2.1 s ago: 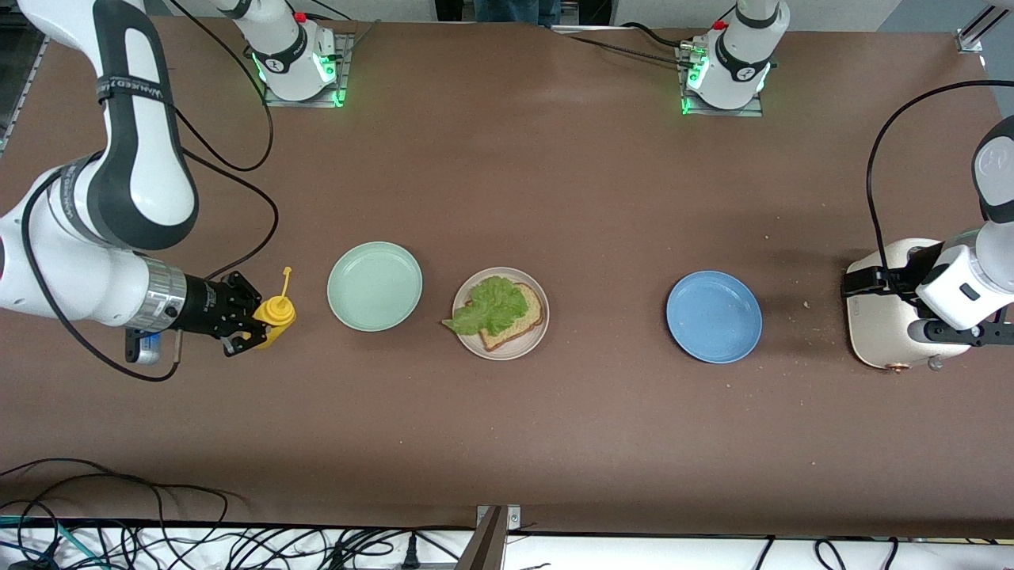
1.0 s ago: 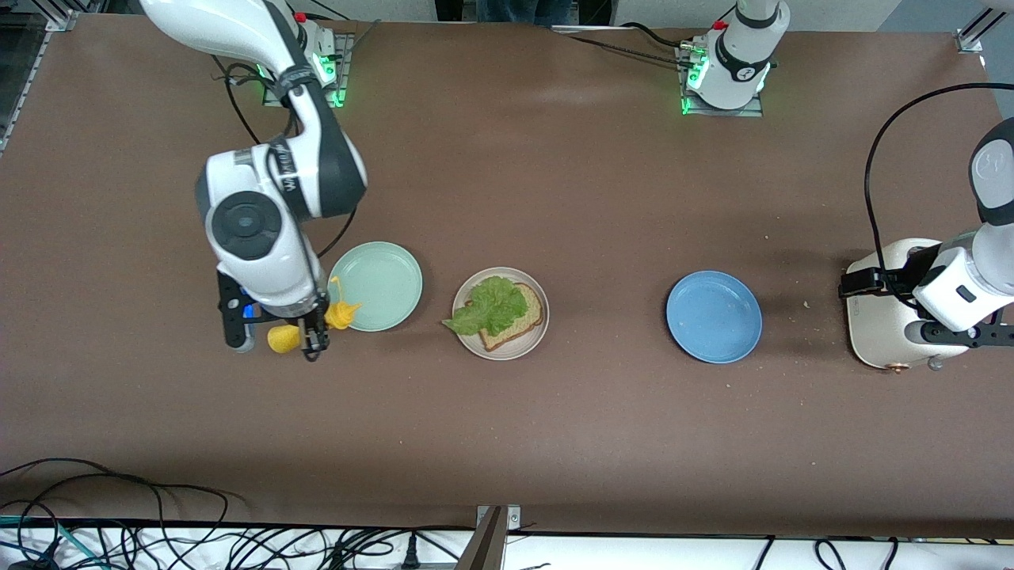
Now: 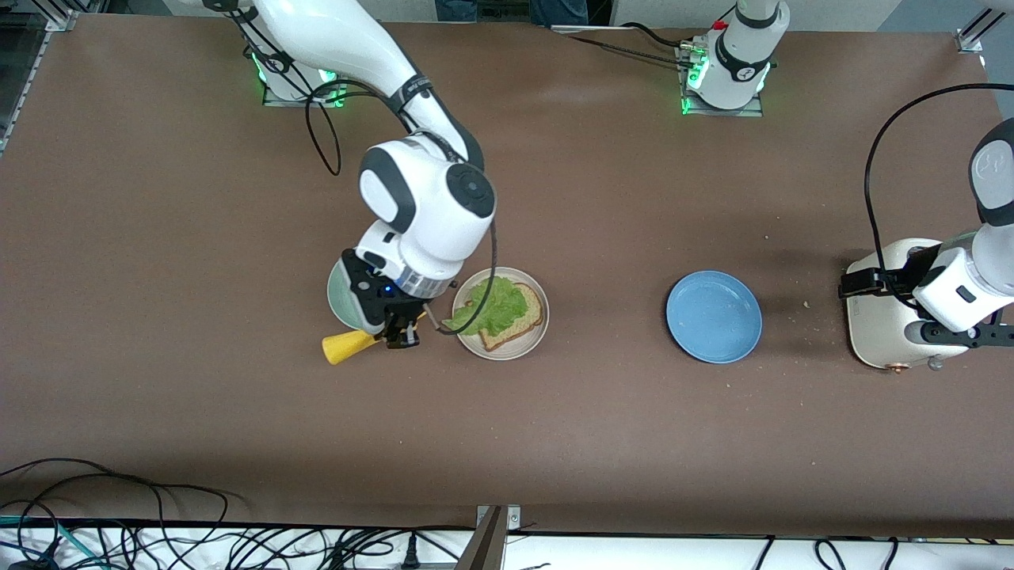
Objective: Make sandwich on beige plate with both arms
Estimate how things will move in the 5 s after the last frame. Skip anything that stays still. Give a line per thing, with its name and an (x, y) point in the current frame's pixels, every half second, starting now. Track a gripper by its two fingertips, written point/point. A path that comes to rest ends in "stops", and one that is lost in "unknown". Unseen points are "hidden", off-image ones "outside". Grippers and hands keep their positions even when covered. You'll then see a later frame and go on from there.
yellow mustard bottle: (363, 339) (400, 329) (420, 329) (428, 334) (433, 334) (439, 333) (436, 337) (378, 338) (316, 338) (264, 332) (234, 310)
robot's left gripper: (842, 292)/(897, 294) (842, 292)/(897, 294) (842, 292)/(897, 294) (842, 292)/(896, 294) (840, 292)/(895, 295) (840, 292)/(895, 295) (840, 292)/(895, 295) (840, 292)/(895, 295) (840, 292)/(894, 295) (839, 293)/(893, 295) (884, 286)/(939, 293)
robot's right gripper: (377, 337)/(378, 340) (412, 329)/(413, 332) (428, 332)/(430, 334) (436, 336)/(438, 339) (441, 337)/(442, 340) (449, 333)/(451, 336) (445, 339)/(447, 342) (403, 344)/(405, 348) (322, 348)/(322, 352) (277, 339)/(277, 343) (226, 320)/(226, 324)

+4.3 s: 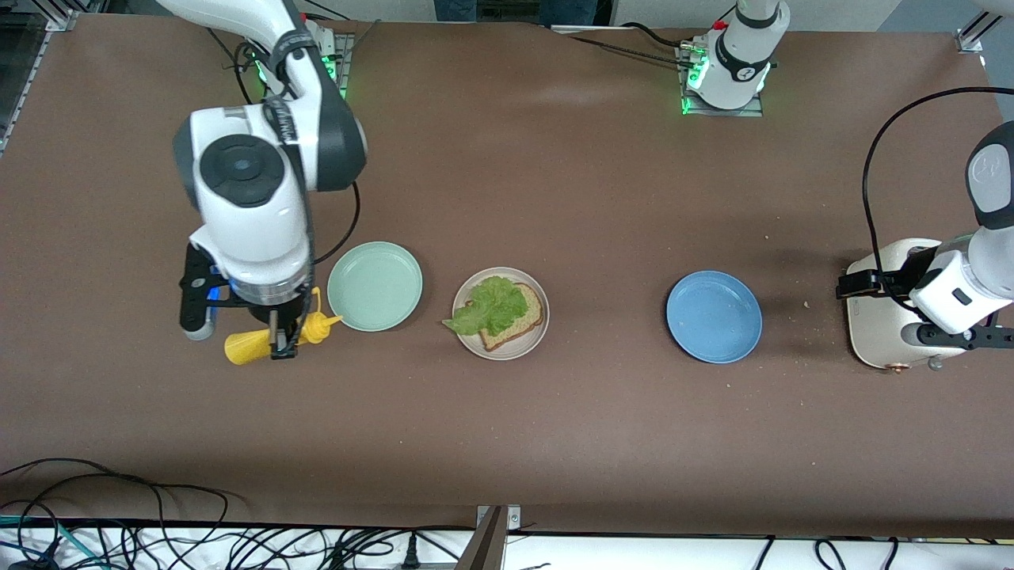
yellow mustard bottle: (274, 339) (243, 317) (213, 296) (209, 280) (216, 267) (229, 263) (249, 269) (270, 275) (271, 279) stops
slice of toast: hidden hidden (954, 279) (954, 279) (955, 279) (948, 281) (934, 284) (920, 288) (791, 282) (679, 268) (605, 263)
robot's left gripper: (840, 293)/(894, 295) (859, 289)/(914, 296) (925, 278)/(984, 284) (948, 279)/(1003, 285) (947, 277)/(987, 282) (955, 279)/(962, 281) (959, 274)/(964, 275) (944, 282)/(949, 284) (812, 278)/(815, 280) (677, 267)/(678, 270) (622, 265)/(623, 267)
robot's right gripper: (289, 340)/(289, 344) (241, 330)/(241, 334) (213, 300)/(212, 303) (216, 278)/(216, 281) (223, 269)/(223, 272) (236, 249)/(235, 251) (261, 247)/(261, 249) (275, 270)/(275, 273) (277, 278)/(276, 280) (277, 279)/(277, 283) (273, 267)/(272, 299)

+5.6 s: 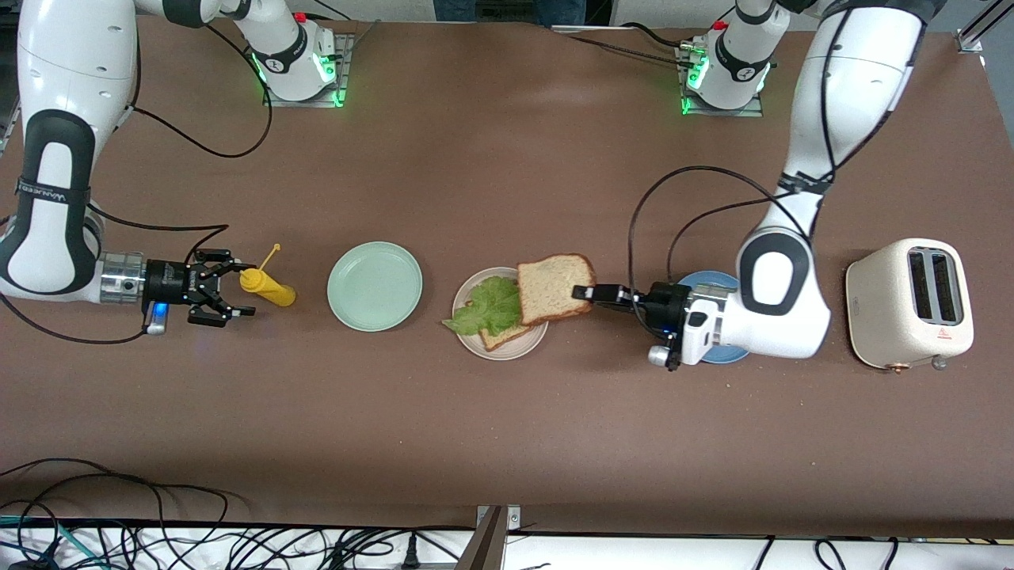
slice of toast: (556, 288) (520, 307) (511, 310) (504, 312) stops
robot's left gripper: (573, 290)/(574, 291) (538, 305)/(540, 306) (518, 312)/(520, 313) (519, 308)/(521, 308) (516, 305)/(517, 306) (525, 313)/(536, 320) (545, 324)/(562, 335) (588, 328)/(612, 341) (655, 314)/(687, 330) (716, 298)/(759, 315) (791, 302)/(841, 316)
robot's right gripper: (256, 270)/(256, 309) (224, 263)/(227, 301) (180, 262)/(190, 299) (146, 259)/(172, 293) (115, 247)/(150, 278) (93, 239)/(138, 267) (85, 229)/(135, 255) (81, 218)/(137, 239) (91, 213)/(146, 233) (118, 193)/(173, 211) (125, 189)/(181, 206)

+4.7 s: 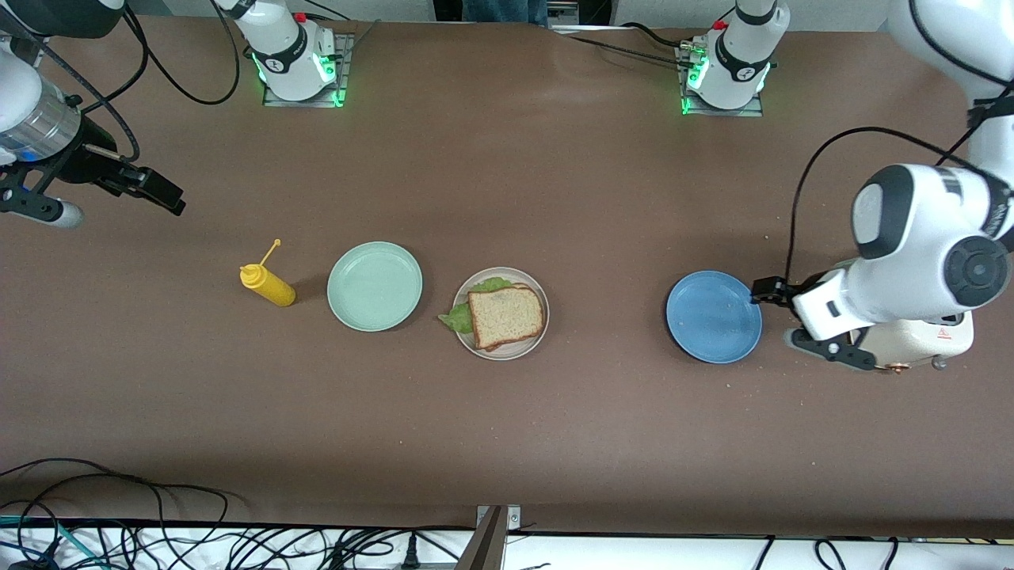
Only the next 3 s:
robot's left gripper: (756, 298)/(804, 315) (816, 298)/(869, 310) (827, 261)/(884, 269) (844, 223)/(904, 230) (834, 200)/(896, 205) (815, 212)/(874, 216) (828, 205)/(888, 214)

